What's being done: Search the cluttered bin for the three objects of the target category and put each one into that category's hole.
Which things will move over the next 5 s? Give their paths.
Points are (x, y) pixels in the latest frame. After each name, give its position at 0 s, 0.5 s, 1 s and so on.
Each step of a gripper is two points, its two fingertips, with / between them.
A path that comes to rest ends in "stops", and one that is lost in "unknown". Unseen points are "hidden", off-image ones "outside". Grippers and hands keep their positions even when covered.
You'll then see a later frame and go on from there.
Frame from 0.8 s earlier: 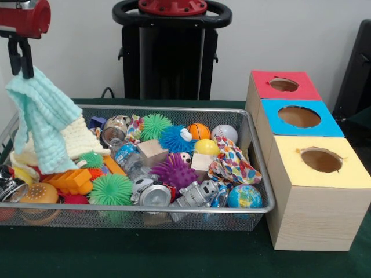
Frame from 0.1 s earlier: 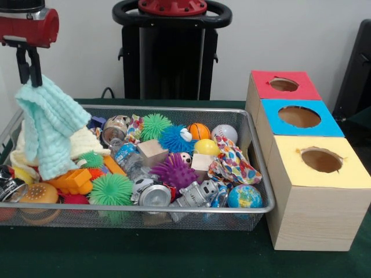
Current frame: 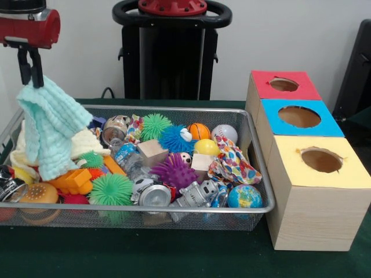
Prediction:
mint green cloth: (52, 127) (48, 127) (45, 127) (44, 126) (51, 125) (54, 124) (49, 123) (45, 123) (51, 134) (71, 177) (71, 177)
gripper: (28, 85)/(28, 85) (26, 89)/(26, 89) (16, 86)/(16, 86) (15, 86)/(15, 86) (26, 86)/(26, 86) (32, 83)/(32, 83) (25, 80)/(25, 80) (20, 79)/(20, 79) (23, 79)/(19, 79) (34, 80)/(6, 78) (36, 81)/(8, 79)

